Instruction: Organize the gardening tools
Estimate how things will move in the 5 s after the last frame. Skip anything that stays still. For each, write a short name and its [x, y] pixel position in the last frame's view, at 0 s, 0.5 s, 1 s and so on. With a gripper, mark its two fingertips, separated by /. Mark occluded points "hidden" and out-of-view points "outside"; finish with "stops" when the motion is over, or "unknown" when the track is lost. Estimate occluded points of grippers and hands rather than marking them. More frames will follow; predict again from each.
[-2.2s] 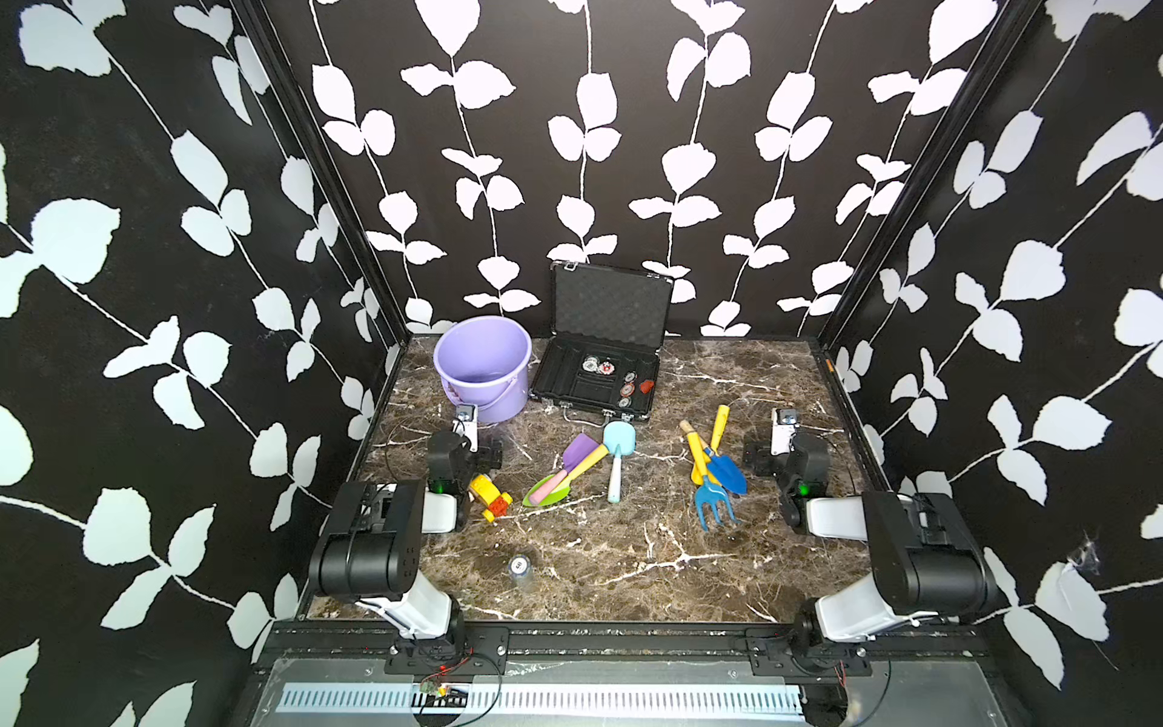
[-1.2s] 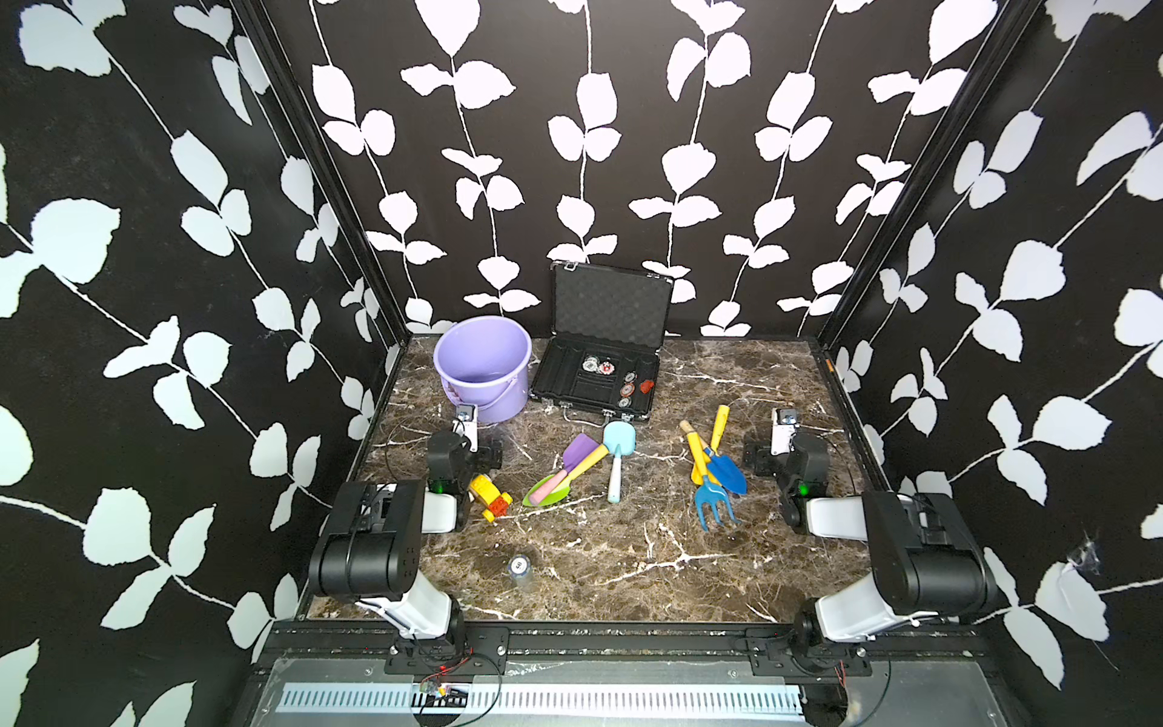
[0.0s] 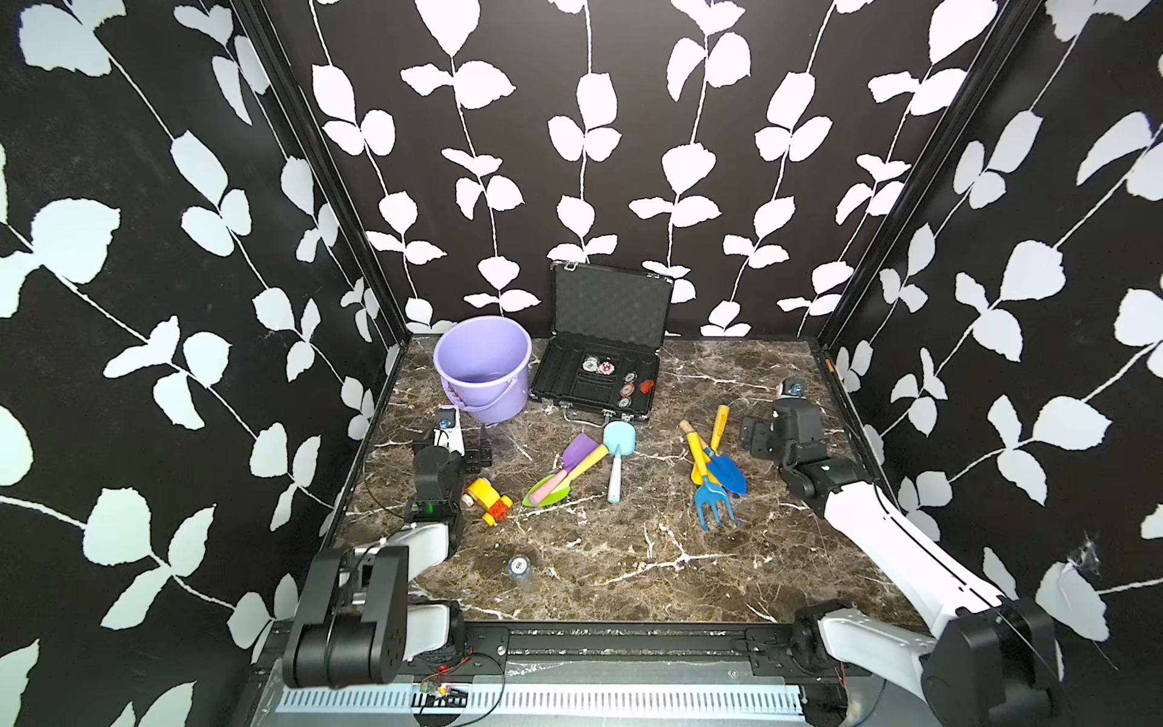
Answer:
robot's left gripper: [435, 427]/[482, 426] [416, 426]/[467, 418] [410, 444]/[458, 427] [420, 446]/[465, 429] [426, 443]/[470, 426] [450, 436]/[490, 421] [497, 418]/[537, 412] [546, 419]/[583, 424] [568, 425]/[593, 431] [575, 427]/[595, 434] [580, 429]/[586, 431]
robot's right gripper: [748, 422]/[798, 430] [663, 464]/[705, 458] [616, 478]/[647, 473] [606, 481]/[632, 476] [613, 487]/[630, 484] [624, 491]/[635, 489] [641, 502]/[652, 500] [613, 501]/[622, 494] stops

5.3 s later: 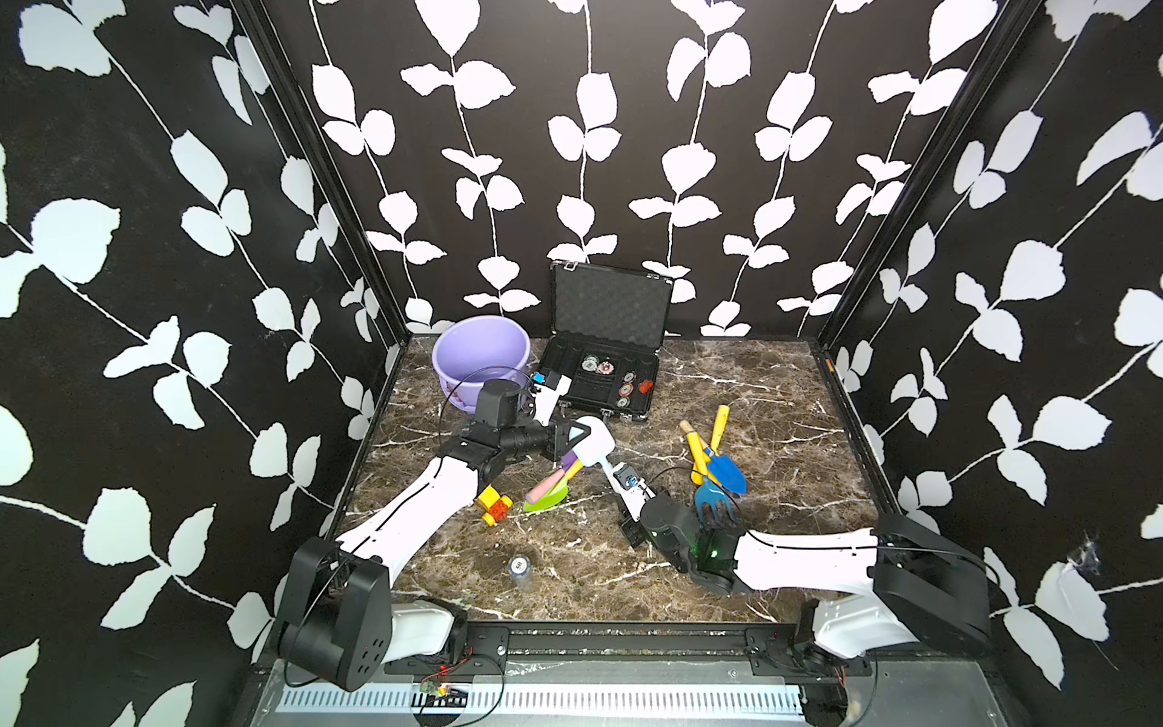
light blue shovel with white handle: [603, 456] [580, 434] [545, 389] hidden hidden hidden hidden hidden hidden hidden [478, 376]
robot's left gripper: [586, 430]/[588, 430] [562, 411]/[564, 412] [527, 374]/[529, 375] [489, 305]/[492, 306] [450, 306]/[453, 307] [470, 331]/[472, 331] [482, 345]/[484, 345] [478, 354]/[501, 356] [461, 356]/[505, 360] [456, 367]/[504, 367] [472, 387]/[516, 383]
robot's right gripper: [613, 494]/[623, 487] [611, 486]/[655, 464] [660, 463]/[710, 460] [701, 458]/[750, 466] [704, 456]/[745, 462] [685, 464]/[716, 466] [623, 456]/[648, 449] [573, 442]/[594, 434] [555, 445]/[576, 437] [565, 454]/[585, 446] [574, 485]/[593, 477]

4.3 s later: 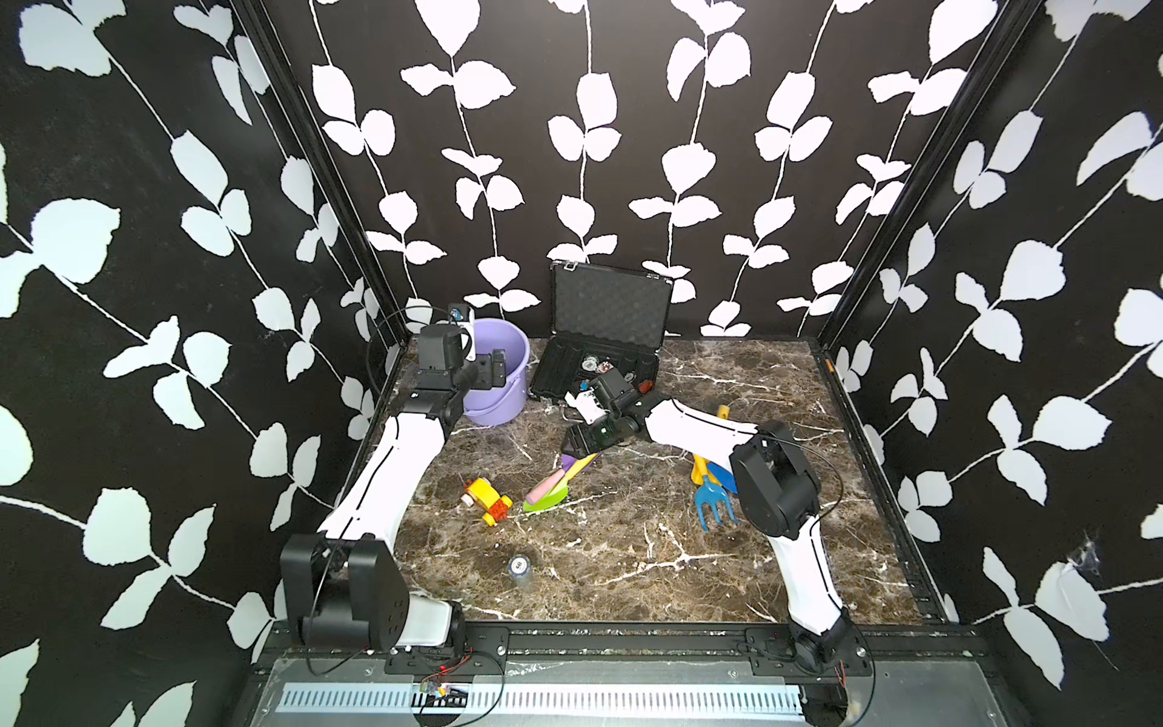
green trowel with yellow handle: [563, 480] [562, 485] [561, 489] [561, 489] [573, 477] [584, 466] [592, 455] [591, 447] [590, 440] [587, 433] [575, 419]
robot's left gripper: [452, 353]/[500, 355] [469, 385]/[513, 381] [472, 393]/[516, 388] [474, 397]/[516, 393] [472, 399]/[515, 394] [472, 400]/[515, 393] [509, 407]/[544, 404] [547, 417]/[576, 418] [565, 410]/[578, 411] [572, 410]/[573, 410] [563, 402]/[563, 402]
robot's right gripper: [561, 451]/[582, 443] [575, 475]/[594, 467] [570, 502]/[589, 491] [575, 513]/[591, 501] [585, 513]/[593, 505] [604, 505]/[613, 497] [611, 485]/[621, 478] [610, 476]/[619, 470] [602, 476]/[612, 470] [600, 477]/[610, 471] [589, 481]/[626, 460]

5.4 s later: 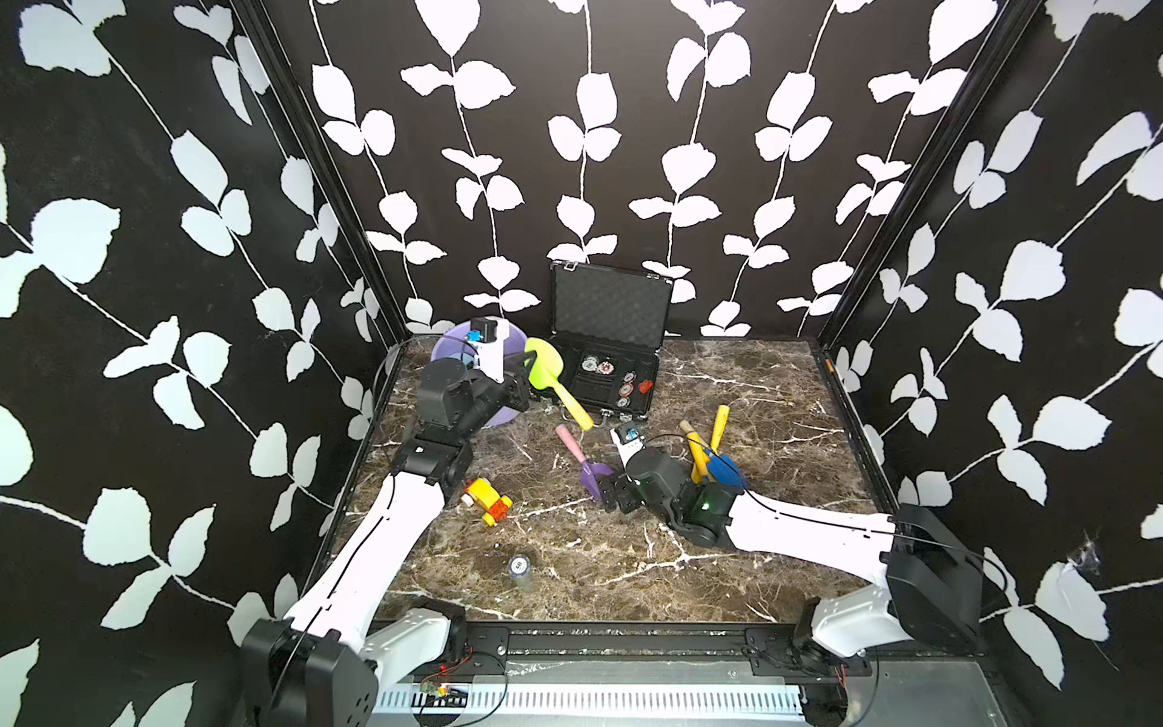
green trowel with yellow handle: [554, 378] [507, 369] [469, 363] [467, 367] [466, 372] [465, 374] hidden [472, 378] stops
robot's left gripper: [534, 354]/[535, 354] [466, 304]/[467, 304] [454, 310]/[455, 311] [471, 332]/[472, 332] [474, 337]/[484, 339] [462, 339]/[496, 346] [451, 349]/[501, 350] [470, 392]/[516, 389] [469, 403]/[515, 400] stops
robot's right gripper: [596, 476]/[638, 455] [597, 475]/[639, 455] [597, 476]/[640, 458] [600, 481]/[643, 465] [600, 483]/[643, 468] [583, 477]/[625, 462] [561, 458]/[599, 446] [545, 451]/[579, 440] [534, 451]/[565, 440] [514, 470]/[542, 459] [528, 506]/[555, 493]

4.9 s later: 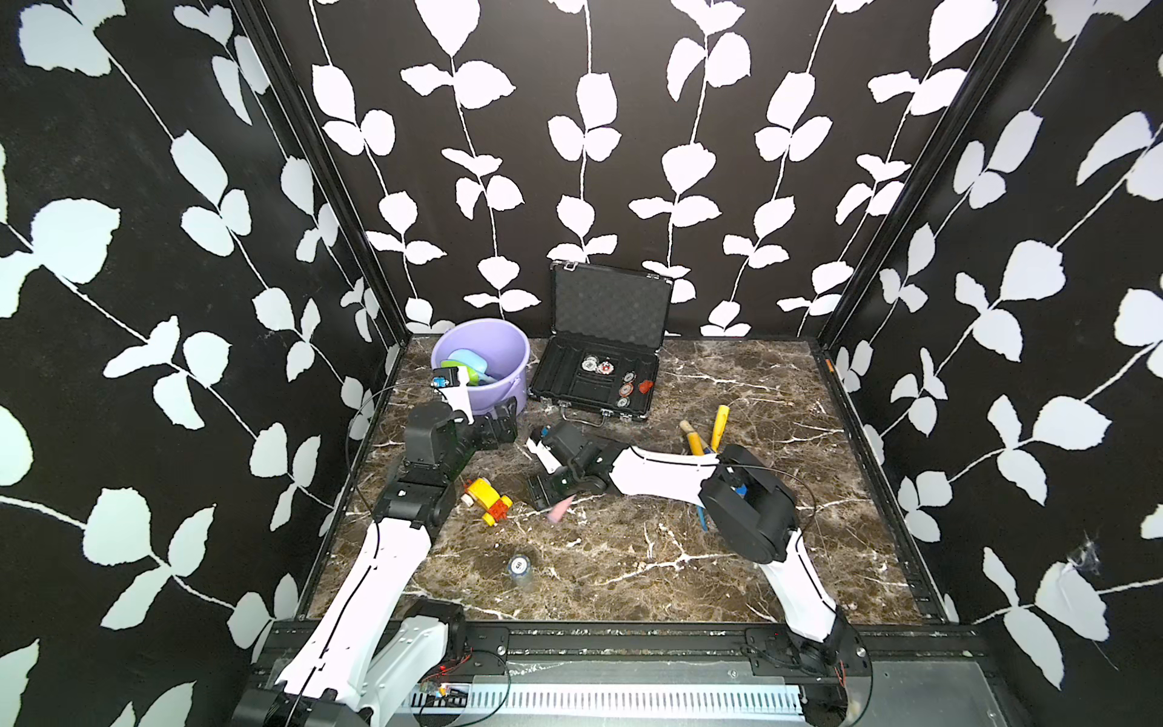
purple shovel with pink handle: [576, 485] [589, 488] [589, 483] [591, 483] [603, 478] [603, 463] [603, 449] [603, 447] [602, 438] [551, 388] [501, 339]
robot's left gripper: [469, 404]/[515, 400] [469, 405]/[514, 400] [470, 405]/[515, 400] [473, 409]/[518, 403] [505, 415]/[548, 416] [550, 421]/[585, 428] [573, 413]/[596, 422] [584, 420]/[596, 425] [592, 417]/[595, 418] [564, 382]/[567, 383] [498, 304]/[502, 305]
robot's right gripper: [521, 500]/[548, 487] [558, 513]/[591, 493] [592, 506]/[624, 487] [595, 509]/[604, 504] [616, 508]/[625, 502] [621, 485]/[630, 479] [611, 480]/[620, 473] [613, 478]/[622, 471] [607, 479]/[641, 456] [653, 452]/[701, 445] [702, 456]/[752, 461]

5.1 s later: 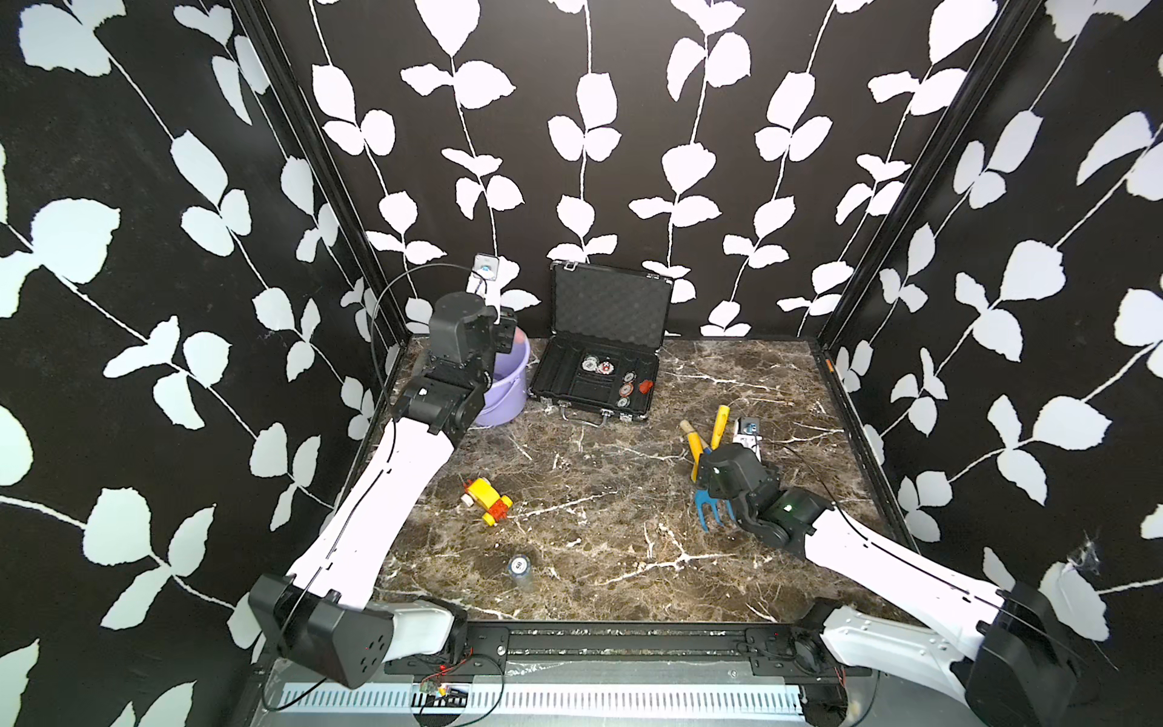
purple shovel with pink handle: [491, 329] hidden hidden hidden hidden [471, 371] stops
blue hand rake with yellow handle: [707, 485] [707, 485] [707, 485] [707, 485] [707, 485] [707, 485] [692, 494] stops
robot's left gripper: [483, 296]/[487, 296] [463, 312]/[467, 313] [475, 329]/[478, 330] [471, 341]/[491, 344] [457, 339]/[505, 346] [487, 380]/[533, 382] [528, 385]/[571, 391] [577, 400]/[611, 422] [664, 444]/[673, 478] [665, 463]/[667, 494] [660, 475]/[660, 492]
robot's right gripper: [707, 457]/[756, 463] [719, 455]/[767, 466] [713, 471]/[752, 481] [696, 467]/[722, 471] [683, 452]/[708, 456] [677, 454]/[700, 457] [651, 465]/[672, 466] [664, 463]/[691, 466] [715, 463]/[755, 472] [736, 467]/[780, 480] [737, 468]/[781, 481]

